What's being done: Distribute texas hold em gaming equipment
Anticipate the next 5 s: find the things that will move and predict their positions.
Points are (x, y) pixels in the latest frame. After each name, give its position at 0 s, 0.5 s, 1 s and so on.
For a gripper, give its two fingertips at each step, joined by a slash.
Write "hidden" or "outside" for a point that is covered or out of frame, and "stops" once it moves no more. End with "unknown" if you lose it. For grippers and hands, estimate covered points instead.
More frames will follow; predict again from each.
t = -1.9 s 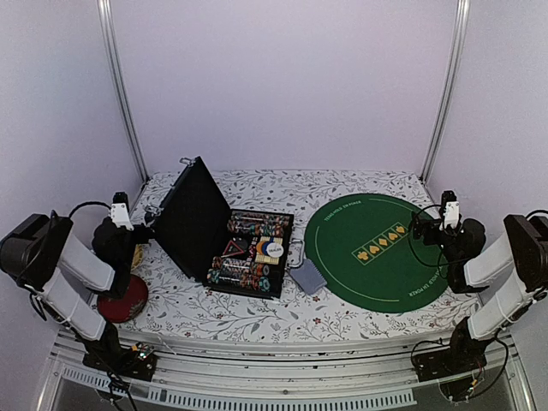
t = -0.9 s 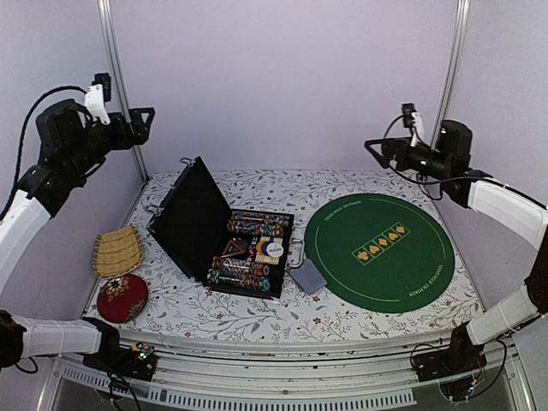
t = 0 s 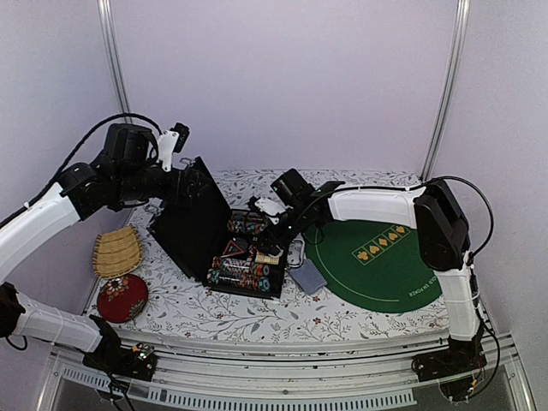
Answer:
white dealer button: (275, 249) hidden hidden (265, 242) (263, 242) (262, 242) (262, 242) (262, 242) (265, 240) (267, 238) (268, 236)
robot's left gripper: (180, 175)/(211, 185) (186, 178)/(216, 187) (188, 179)/(218, 189) (188, 179)/(218, 189) (193, 188)/(222, 198) (218, 208)/(241, 212) (240, 232)/(253, 231) (248, 249)/(260, 245) (251, 246)/(262, 241) (254, 241)/(262, 237) (256, 239)/(262, 236)
robot's right gripper: (259, 250)/(275, 233) (265, 257)/(279, 243) (267, 258)/(277, 246) (268, 260)/(276, 250) (267, 261)/(274, 251) (271, 224)/(280, 219) (266, 227)/(272, 228) (267, 240)/(272, 242) stops

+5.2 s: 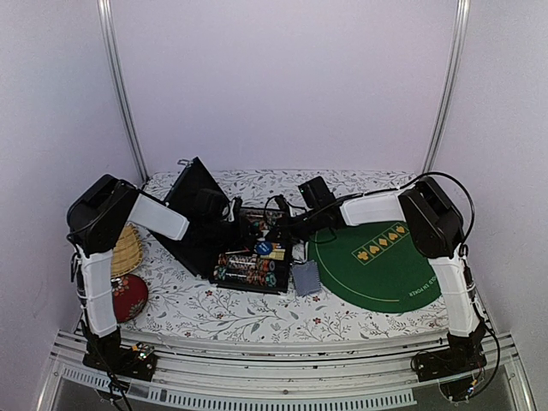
white dealer button: (268, 235) (269, 230) (271, 229) (271, 229) (270, 229) (267, 226) (263, 213) (268, 200) (281, 198) (361, 209) (374, 210)
robot's left gripper: (257, 238)/(262, 235) (265, 226)/(266, 226) (262, 231)/(265, 230) (261, 232)/(267, 230) (263, 233)/(269, 230) (269, 229)/(269, 229) (261, 212)/(261, 212) (269, 197)/(269, 197) (270, 198)/(271, 200) (239, 195)/(264, 202) (231, 204)/(258, 210)
robot's right gripper: (267, 239)/(270, 240) (267, 236)/(270, 238) (275, 234)/(280, 236) (280, 229)/(284, 231) (276, 230)/(279, 232) (273, 232)/(276, 233) (280, 212)/(284, 213) (280, 194)/(282, 189) (275, 202)/(275, 202) (392, 202)/(392, 203) (377, 217)/(377, 217)

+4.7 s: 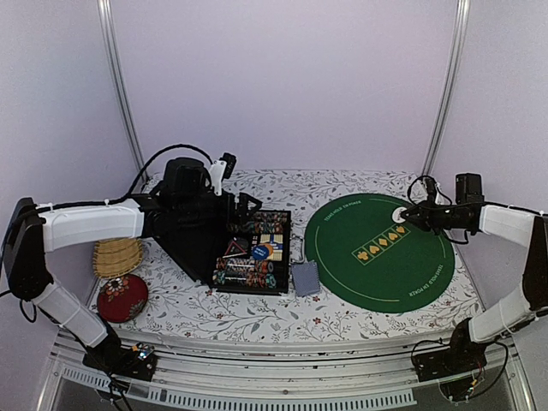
white dealer button: (400, 215) (361, 208) (347, 216) (347, 216) (347, 216) hidden hidden hidden hidden (347, 216) (347, 216)
robot's left gripper: (235, 199)/(261, 205) (228, 208)/(255, 213) (226, 211)/(253, 216) (225, 213)/(253, 218) (231, 221)/(255, 224) (242, 251)/(255, 251) (250, 251)/(259, 249) (256, 247)/(256, 247) stops
robot's right gripper: (401, 215)/(402, 216) (362, 208)/(362, 209) (349, 210)/(353, 217) (363, 178)/(384, 191) (297, 210)/(308, 210) (272, 233)/(278, 236) (265, 245)/(270, 247) stops

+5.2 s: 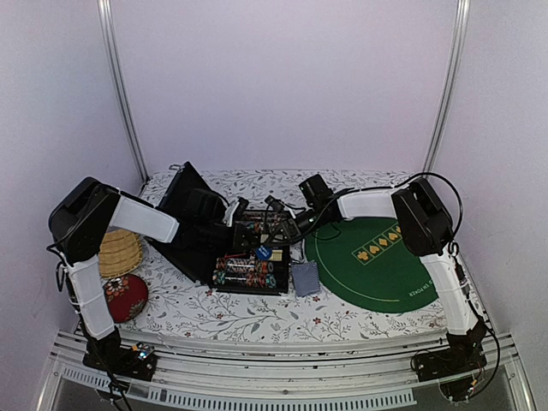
blue small blind button: (263, 253) (266, 253) (265, 232) (265, 211) (366, 179) (430, 228) (438, 253) (437, 265) stops
robot's left gripper: (259, 245)/(259, 245) (262, 244)/(262, 244) (261, 245)/(261, 245) (245, 208)/(253, 210) (234, 210)/(247, 212) (233, 216)/(247, 218) (235, 214)/(248, 217) (234, 216)/(248, 219) (237, 223)/(254, 225) (245, 236)/(259, 236) (247, 248)/(260, 248)
robot's right gripper: (266, 246)/(268, 245) (265, 250)/(267, 248) (268, 252)/(268, 251) (267, 208)/(267, 208) (387, 176)/(388, 177) (436, 226)/(437, 227) (441, 251)/(442, 252) (441, 249)/(451, 266) (377, 197)/(394, 203) (269, 224)/(280, 225) (269, 241)/(277, 241)

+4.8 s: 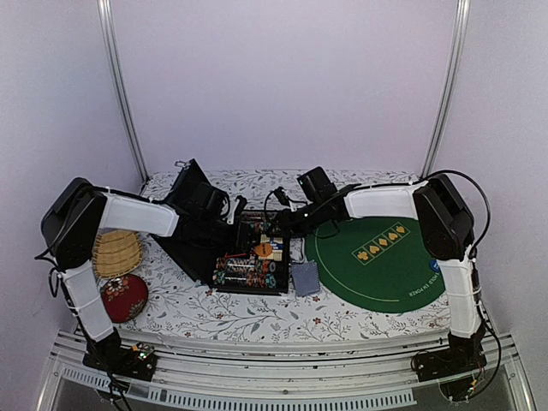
orange big blind button: (263, 250) (263, 250) (259, 252) (256, 253) (255, 252) (257, 213) (260, 211) (288, 233) (349, 288) (374, 303) (377, 303)
robot's left gripper: (246, 243)/(259, 243) (251, 249)/(263, 248) (251, 247)/(261, 245) (252, 251)/(258, 249) (255, 247)/(256, 247) (257, 206)/(257, 206) (260, 201)/(260, 201) (251, 202)/(263, 210) (243, 200)/(262, 209) (241, 203)/(261, 212) (238, 203)/(259, 211)
robot's right gripper: (267, 235)/(277, 235) (267, 245)/(274, 245) (262, 247)/(268, 248) (258, 248)/(263, 250) (260, 245)/(265, 247) (279, 194)/(283, 189) (265, 211)/(265, 210) (289, 219)/(289, 219) (359, 300)/(359, 300) (378, 303)/(380, 305) (370, 254)/(391, 259)

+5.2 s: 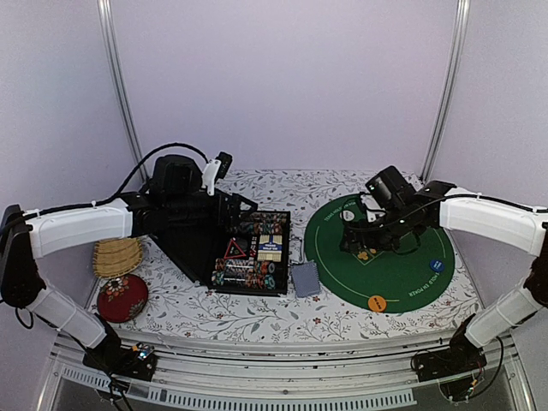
robot's left gripper: (234, 201)/(257, 208) (230, 207)/(254, 212) (229, 234)/(253, 240) (220, 233)/(245, 237) (219, 233)/(245, 237) (219, 233)/(245, 237) (219, 233)/(245, 237) (218, 235)/(243, 240) stops
robot's right gripper: (342, 247)/(371, 246) (319, 250)/(350, 244) (279, 262)/(304, 256) (252, 276)/(271, 269) (259, 284)/(273, 278) (263, 284)/(277, 279) (256, 284)/(272, 278) (261, 281)/(276, 276) (265, 273)/(278, 269) (257, 273)/(271, 269) (256, 269)/(266, 267)

